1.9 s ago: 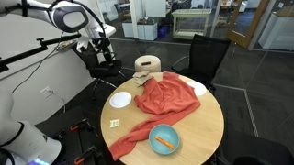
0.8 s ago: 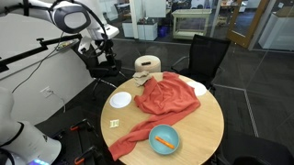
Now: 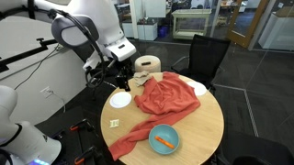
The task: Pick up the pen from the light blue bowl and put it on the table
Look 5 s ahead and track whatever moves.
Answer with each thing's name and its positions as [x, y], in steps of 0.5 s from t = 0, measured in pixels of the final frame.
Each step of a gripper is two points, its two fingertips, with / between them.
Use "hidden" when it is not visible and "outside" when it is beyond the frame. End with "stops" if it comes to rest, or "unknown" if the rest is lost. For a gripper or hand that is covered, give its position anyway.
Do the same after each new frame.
gripper: [129, 90]/[132, 76] [133, 101]/[137, 85] [133, 100]/[137, 85] [135, 108]/[140, 93] [141, 117]/[146, 102] [147, 125]/[153, 110] [154, 134]/[160, 119] [158, 140]/[164, 126] [160, 143]/[167, 130] [161, 146]/[168, 134] [160, 149]/[167, 136]

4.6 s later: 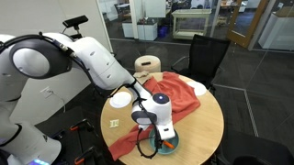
orange pen: [164, 143] [164, 143] [164, 143] [166, 141] [168, 136] [163, 126] [151, 115] [138, 106] [128, 103] [124, 106] [127, 110]
gripper: [161, 147]/[168, 135] [161, 149]/[167, 137] [164, 146]/[166, 142] [166, 145]/[167, 142] [169, 141]/[170, 138] [168, 126]/[170, 123] [155, 114]/[156, 111] [138, 108]/[139, 105] [128, 103]/[128, 101] [125, 108]/[125, 106] [129, 110]/[128, 108]

